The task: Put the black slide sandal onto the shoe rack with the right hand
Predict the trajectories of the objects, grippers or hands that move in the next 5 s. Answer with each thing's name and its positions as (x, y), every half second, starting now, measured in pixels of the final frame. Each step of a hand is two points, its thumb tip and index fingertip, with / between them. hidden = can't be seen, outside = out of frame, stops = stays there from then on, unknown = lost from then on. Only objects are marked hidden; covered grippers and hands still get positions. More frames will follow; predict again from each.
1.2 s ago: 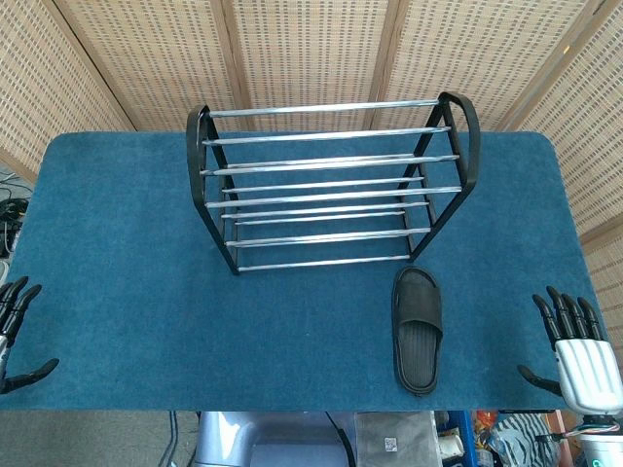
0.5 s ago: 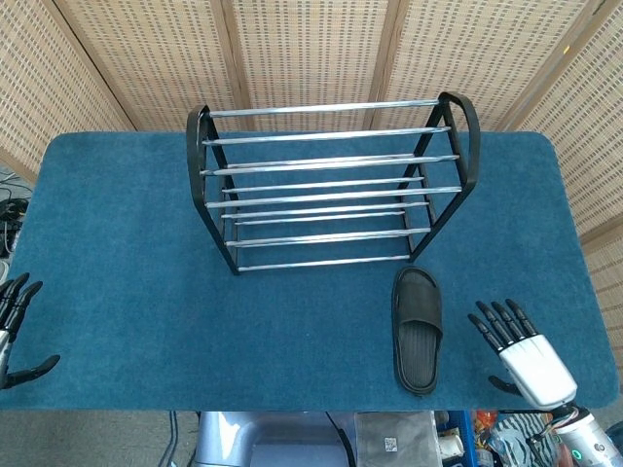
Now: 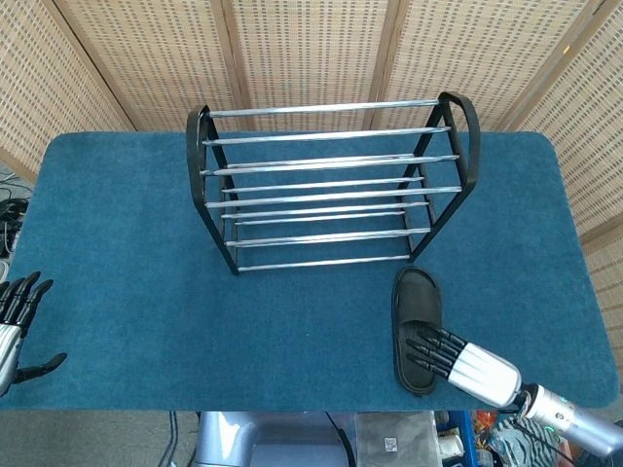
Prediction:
black slide sandal: (418, 331) (418, 331) (418, 331) (416, 338) (414, 345) (412, 338) (394, 266) (386, 216) (374, 199) (369, 198) (369, 198)
left robot hand: (66, 354)/(52, 281) (67, 352)/(53, 278) (69, 351)/(56, 277) (69, 352)/(57, 278) (70, 352)/(59, 278) (71, 352)/(60, 278) (71, 348)/(58, 274) stops
right robot hand: (435, 377)/(408, 356) (413, 372)/(385, 360) (408, 367)/(385, 362) (406, 376)/(390, 375) (408, 391)/(392, 393) (410, 400)/(393, 406) (387, 323)/(371, 325) (371, 271)/(356, 271) (359, 254)/(338, 246) (363, 266)/(338, 254) (394, 291)/(365, 273)

